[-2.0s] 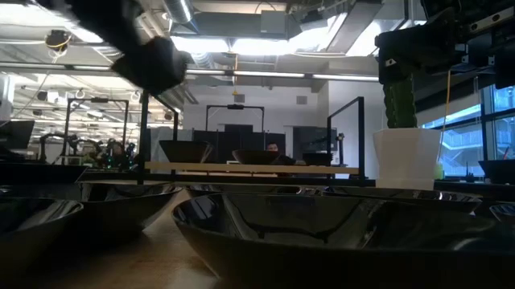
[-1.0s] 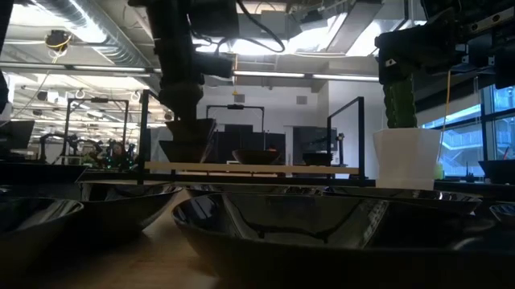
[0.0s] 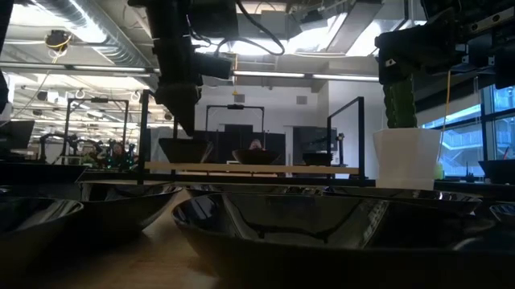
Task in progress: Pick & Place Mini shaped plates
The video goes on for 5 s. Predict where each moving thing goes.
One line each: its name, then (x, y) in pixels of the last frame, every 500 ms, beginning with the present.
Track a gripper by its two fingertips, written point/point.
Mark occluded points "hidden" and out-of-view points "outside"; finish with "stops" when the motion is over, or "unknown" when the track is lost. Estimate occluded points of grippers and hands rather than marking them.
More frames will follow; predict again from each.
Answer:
robot's left gripper: (192, 130)/(191, 133) (198, 103)/(196, 105) (172, 133)/(172, 133) (178, 137)/(178, 137) (181, 136)/(181, 136) (182, 135)/(182, 135) (189, 131)/(189, 131) (184, 140)/(184, 140) (184, 153)/(184, 154) (183, 156)/(183, 156) (194, 152)/(194, 152)

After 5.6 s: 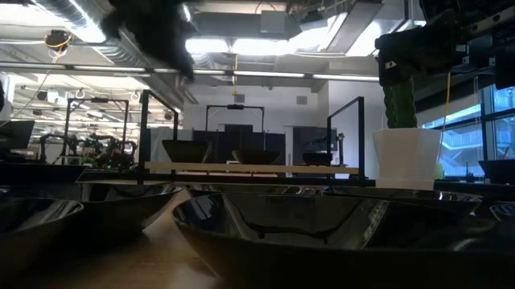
black oval plate: (402, 205) (402, 205) (402, 205) (402, 205) (402, 205) (402, 205) (402, 205) (402, 205) (388, 192) (338, 138) (278, 96)
robot's left gripper: (194, 79)/(194, 79) (175, 49)/(175, 49) (169, 71)/(169, 71) (167, 74)/(167, 74) (166, 78)/(166, 78) (163, 86)/(163, 86) stops
robot's right gripper: (379, 39)/(376, 41) (379, 40)/(376, 41) (370, 40)/(368, 41) (379, 93)/(378, 94) (373, 133)/(366, 140) (375, 153)/(364, 162) (381, 202)/(369, 199) (381, 214)/(371, 209) (371, 205)/(371, 205) (310, 105)/(310, 105) (269, 90)/(269, 90)

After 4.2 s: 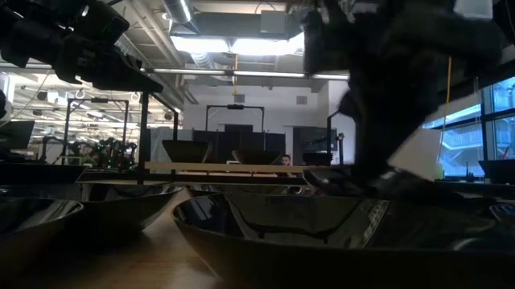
black oval plate: (382, 186) (308, 106) (263, 102) (258, 122) (254, 136) (255, 150) (256, 157) stops
robot's right gripper: (358, 181)/(357, 181) (289, 77)/(289, 77) (259, 95)/(259, 95) (260, 123)/(260, 123) (252, 127)/(252, 127) (252, 138)/(252, 137) (251, 115)/(252, 115) outside (388, 9)/(388, 9) outside outside

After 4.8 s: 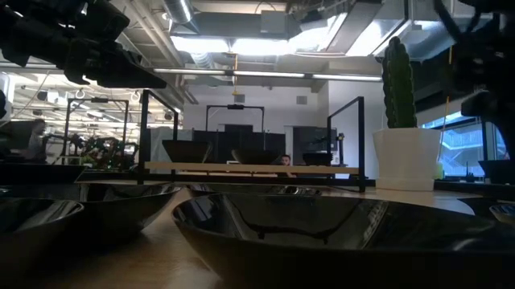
small black square dish: hidden hidden hidden hidden hidden (449, 120) (362, 70) (322, 82) (310, 118) (312, 140) (315, 147)
robot's right gripper: outside outside outside outside outside (494, 149)/(492, 148) (353, 54)/(353, 54) (309, 70)/(309, 70) (306, 121)/(306, 121) (311, 140)/(311, 140) (312, 149)/(312, 148)

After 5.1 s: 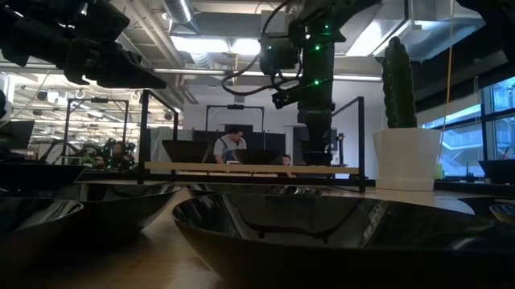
robot's left gripper: (166, 85)/(166, 85) (165, 86)/(165, 86) (165, 86)/(165, 86) (165, 86)/(165, 86) (165, 87)/(165, 87) (168, 81)/(168, 81) (163, 93)/(163, 93) (168, 80)/(168, 80) (160, 60)/(160, 60) (139, 49)/(138, 49) (135, 49)/(135, 49)
robot's right gripper: (313, 149)/(313, 148) (313, 150)/(313, 150) (314, 152)/(315, 148) (281, 84)/(283, 83) outside (352, 17)/(352, 17) (354, 30)/(354, 30) (378, 22)/(377, 23) (404, 15)/(403, 16) (414, 20)/(414, 20) (414, 21)/(414, 22)

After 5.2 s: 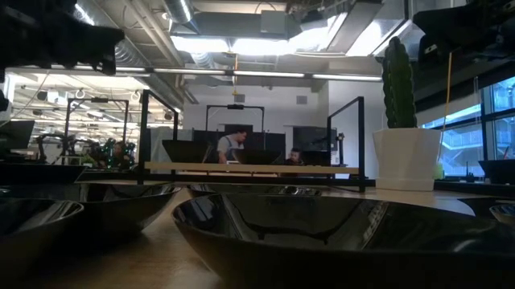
black square plate: (39, 176) (39, 176) (39, 176) (39, 176) (39, 176) (39, 176) (39, 176) (39, 176) (42, 177) (68, 102) (115, 69)
robot's left gripper: (122, 35)/(122, 35) outside outside outside outside outside outside outside outside outside outside

